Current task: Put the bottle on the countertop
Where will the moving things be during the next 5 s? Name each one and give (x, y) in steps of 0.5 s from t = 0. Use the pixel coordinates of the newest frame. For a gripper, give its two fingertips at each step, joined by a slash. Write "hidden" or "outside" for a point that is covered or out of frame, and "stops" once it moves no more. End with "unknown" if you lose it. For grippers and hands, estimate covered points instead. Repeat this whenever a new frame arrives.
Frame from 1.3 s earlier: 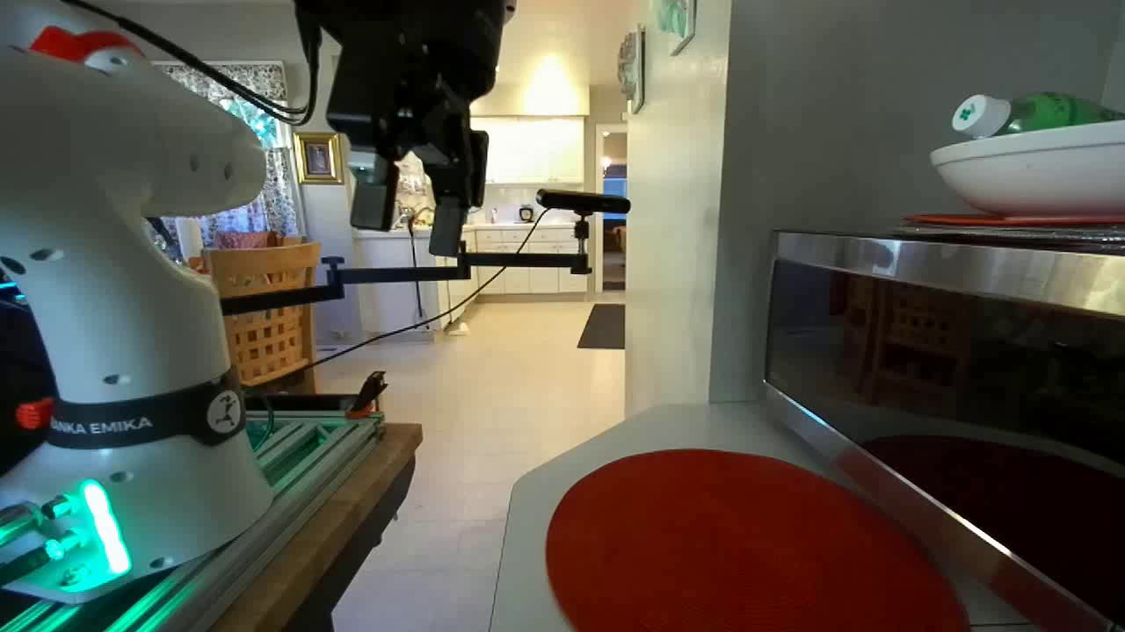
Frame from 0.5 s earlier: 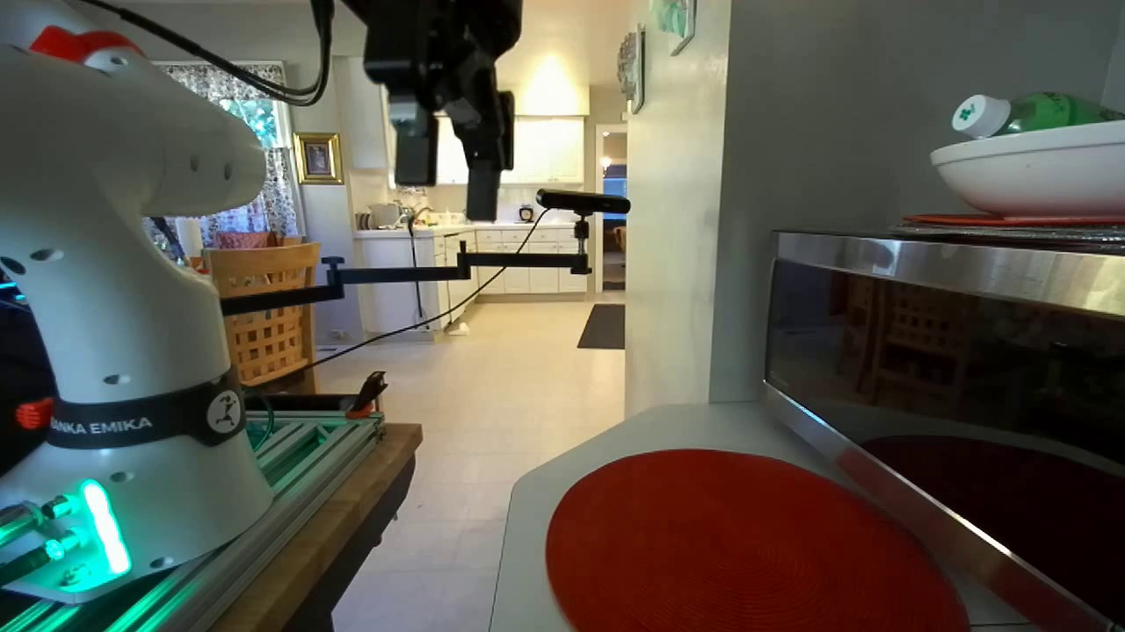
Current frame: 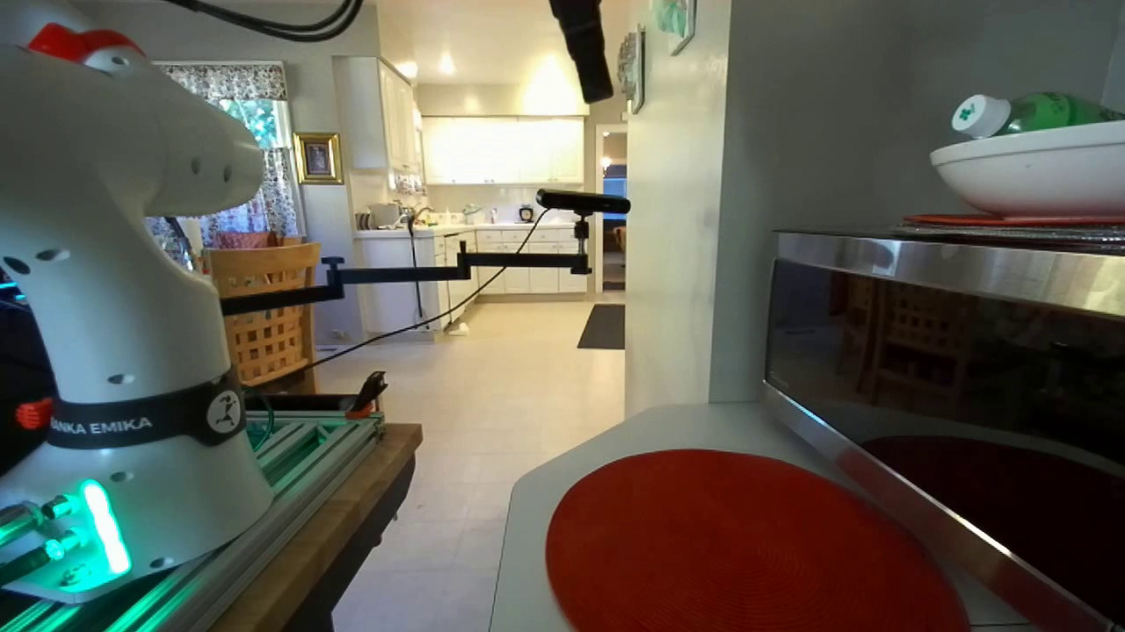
gripper: (587, 23)/(600, 95) (640, 17)/(635, 89) outside/(700, 18) outside outside outside outside/(907, 26) outside/(918, 27) outside/(934, 35) outside/(938, 42) (1046, 42)/(939, 79)

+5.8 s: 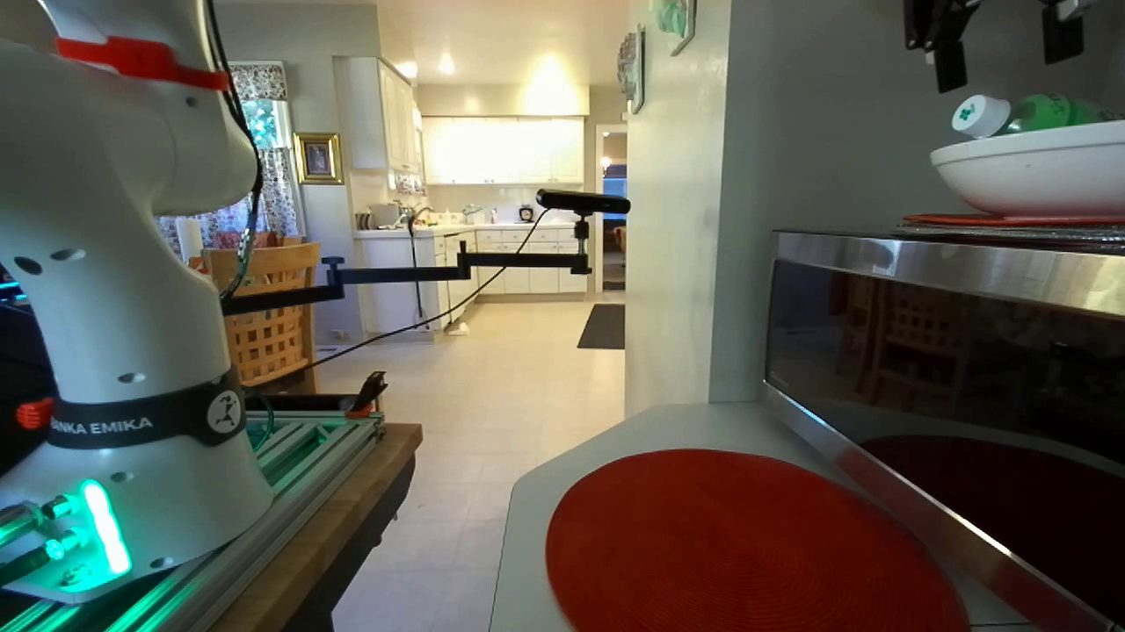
green bottle with white cap: (1037, 132) (1041, 132) (1045, 133) (1049, 133) (1052, 117) (1050, 78) (1034, 45) (998, 19) (924, 24) (800, 143) (771, 295)
gripper: (1065, 58)/(958, 89) (1077, 71)/(969, 99) (1067, 96)/(968, 117) (1033, 121)/(991, 128) (1032, 105)/(993, 113) outside outside outside outside (802, 24)/(780, 34) (803, 204)/(782, 201)

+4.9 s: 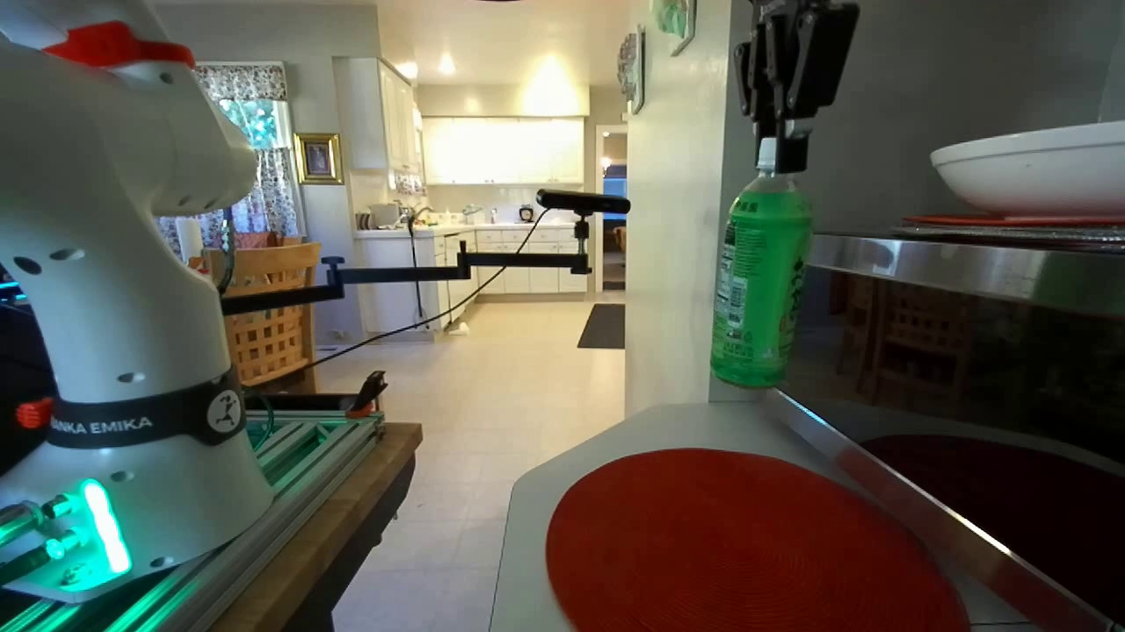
green bottle with white cap: (761, 274) (798, 354) (845, 435) (878, 535) (916, 629) (940, 630) (947, 630) (956, 630) stops
gripper: (792, 171)/(772, 169) (824, 249)/(799, 244) (870, 321)/(842, 310) (902, 405)/(872, 382) (944, 501)/(914, 459) (970, 571)/(945, 515) (975, 575)/(951, 511) (1014, 581)/(955, 451) (964, 318)/(883, 285) (816, 238)/(751, 238) (819, 293)/(739, 301)

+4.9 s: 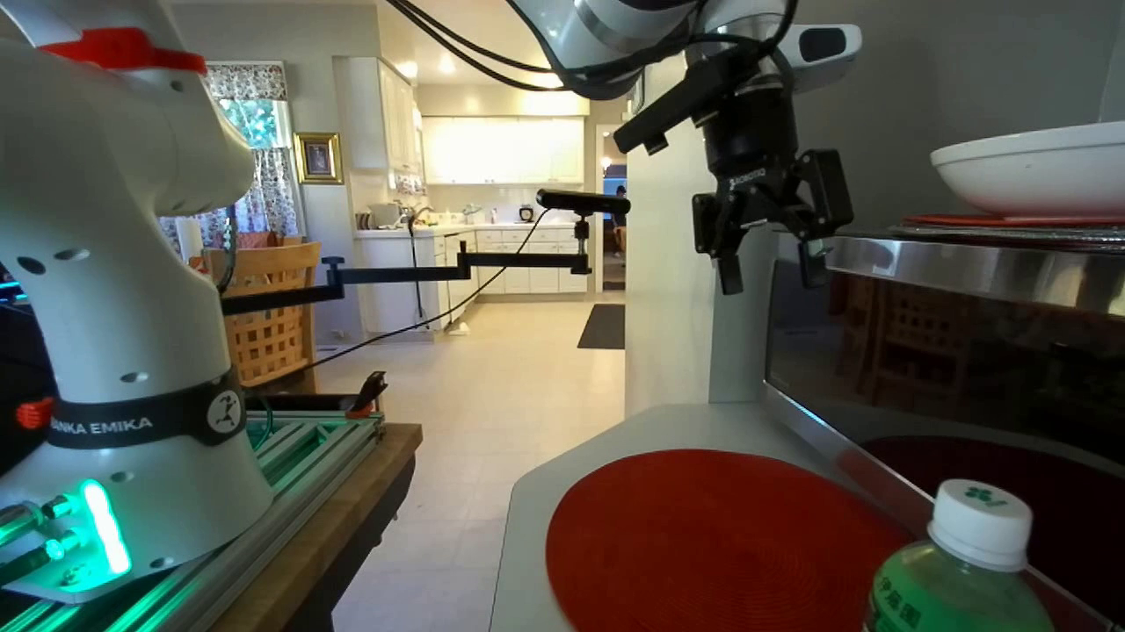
gripper: (815, 285)/(737, 293) (802, 348)/(724, 344) (796, 366)/(721, 354) (766, 435)/(697, 411) (776, 483)/(706, 454) (791, 509)/(718, 478) (791, 513)/(718, 482) (777, 532)/(707, 496) (777, 538)/(711, 504) (764, 533)/(737, 519) (745, 533)/(740, 530)

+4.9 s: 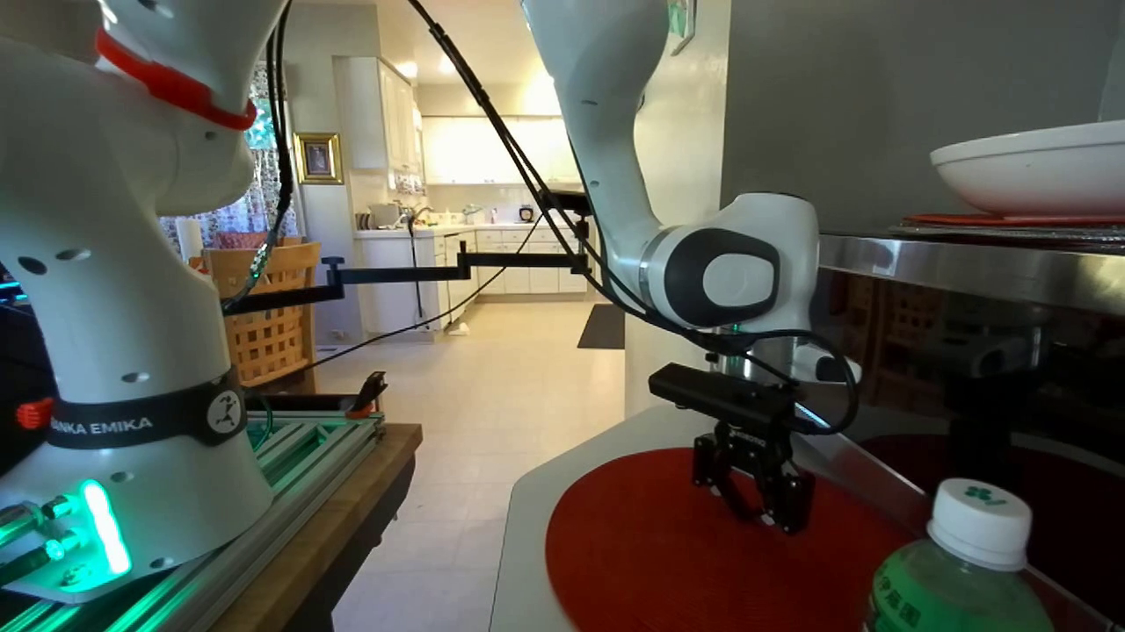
gripper: (743, 534)/(742, 533) (757, 485)/(718, 472) (751, 468)/(686, 450) (729, 459)/(667, 443) (707, 466)/(647, 448) (690, 460)/(632, 440) (709, 399)/(650, 389) (725, 361)/(669, 348) (751, 335)/(703, 318) (804, 237)/(754, 238) (913, 40)/(834, 92)

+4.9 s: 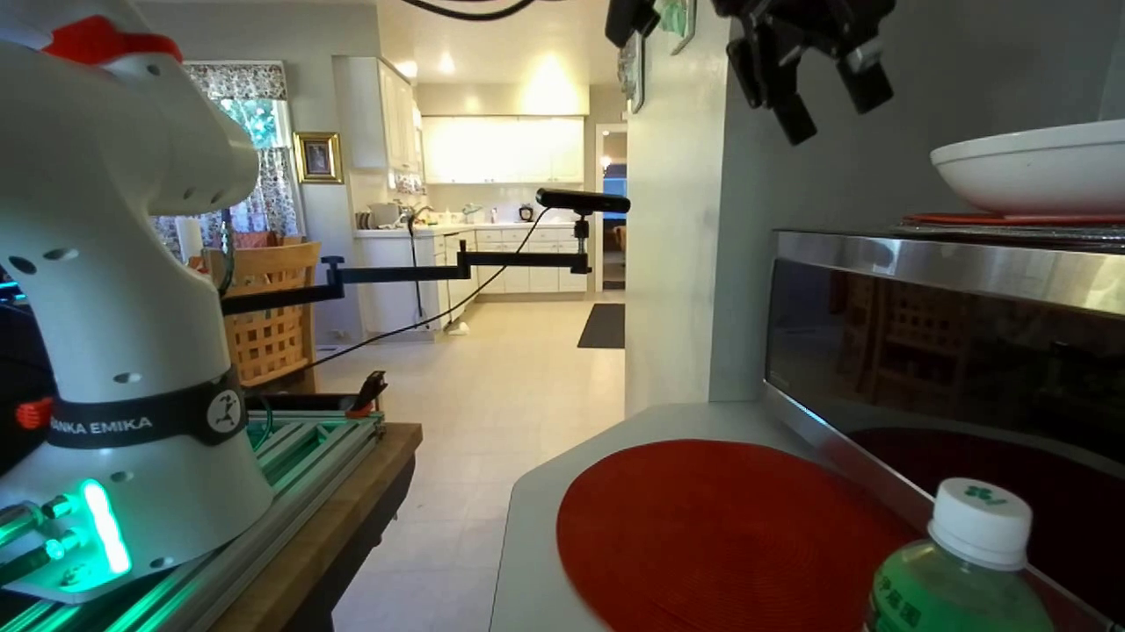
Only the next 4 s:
gripper: (879, 102)/(809, 137) outside outside outside outside outside outside outside (1046, 80)/(939, 111)

